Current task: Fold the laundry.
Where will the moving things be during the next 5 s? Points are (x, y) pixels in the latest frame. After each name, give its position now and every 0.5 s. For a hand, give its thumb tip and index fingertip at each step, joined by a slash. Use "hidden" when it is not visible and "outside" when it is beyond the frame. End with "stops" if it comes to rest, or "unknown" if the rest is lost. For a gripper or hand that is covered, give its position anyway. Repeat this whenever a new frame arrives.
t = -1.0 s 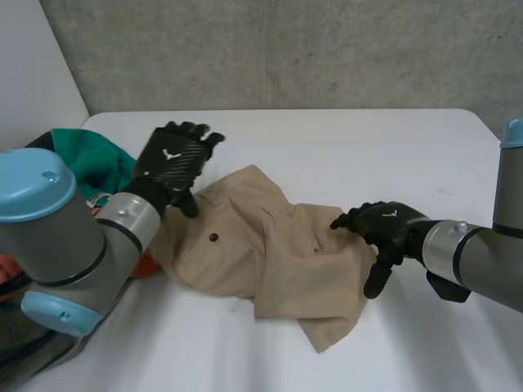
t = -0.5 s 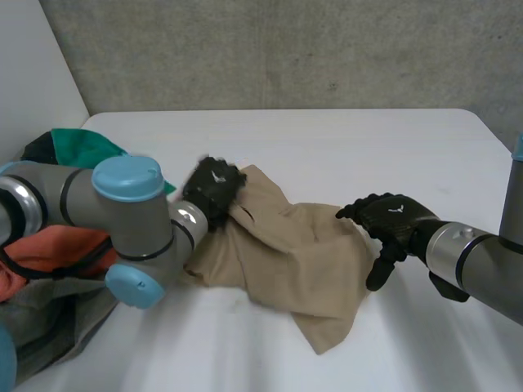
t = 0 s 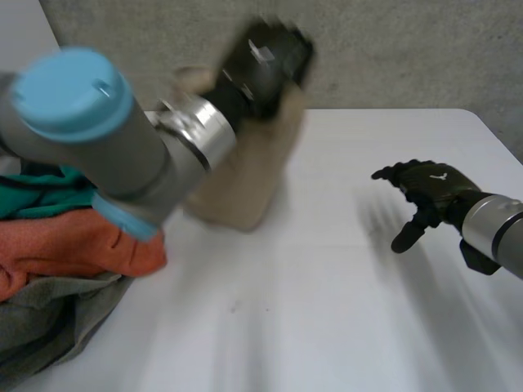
khaki shorts: (237, 147) (290, 231) (287, 228) (271, 164) (259, 127) (269, 226) (265, 220) (265, 213) (271, 204) (266, 145) (254, 72)
left robot hand: (276, 110)/(309, 57) (244, 205)/(281, 122) (208, 287)/(243, 223) (221, 268)/(246, 220) outside (191, 140)/(201, 61) (187, 241)/(202, 177) (177, 268)/(194, 219) (160, 184)/(170, 151) (149, 97)/(156, 77) (148, 77)/(162, 56)
right robot hand: (396, 248)/(373, 176) (402, 246)/(361, 175) (391, 282)/(342, 236) (378, 276)/(336, 240) outside (342, 138)/(330, 60) (355, 221)/(334, 165) (370, 242)/(345, 203) (389, 171)/(368, 142) (399, 95)/(383, 75) (401, 70)/(384, 57)

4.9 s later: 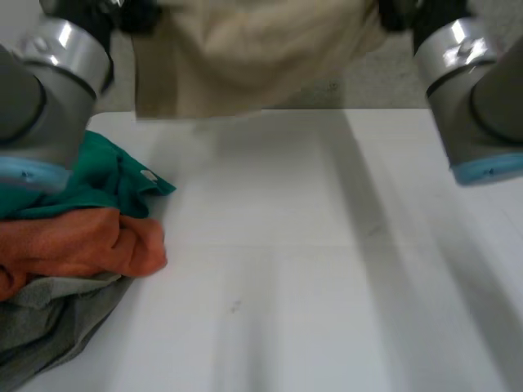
khaki shorts: (249, 37) (273, 212) (282, 262) (282, 269) (284, 267) (284, 267) (283, 268) (280, 269) (281, 283) (283, 300) (284, 267)
left robot hand: (147, 26)/(157, 10) (152, 280)/(183, 240) (169, 298)/(200, 250) (171, 299)/(223, 230) (202, 264)/(233, 224) (178, 256)/(206, 221) (186, 260)/(215, 219) (169, 268)/(197, 232) (159, 314)/(184, 287) (153, 370)/(176, 353) (172, 275)/(190, 243)
right robot hand: (396, 26)/(384, 16) (421, 244)/(383, 218) (397, 282)/(362, 249) (407, 305)/(366, 271) (416, 307)/(375, 272) (417, 307)/(375, 269) (414, 306)/(372, 268) (413, 306)/(371, 267) (425, 329)/(380, 292) (439, 356)/(392, 324) (407, 265)/(373, 228)

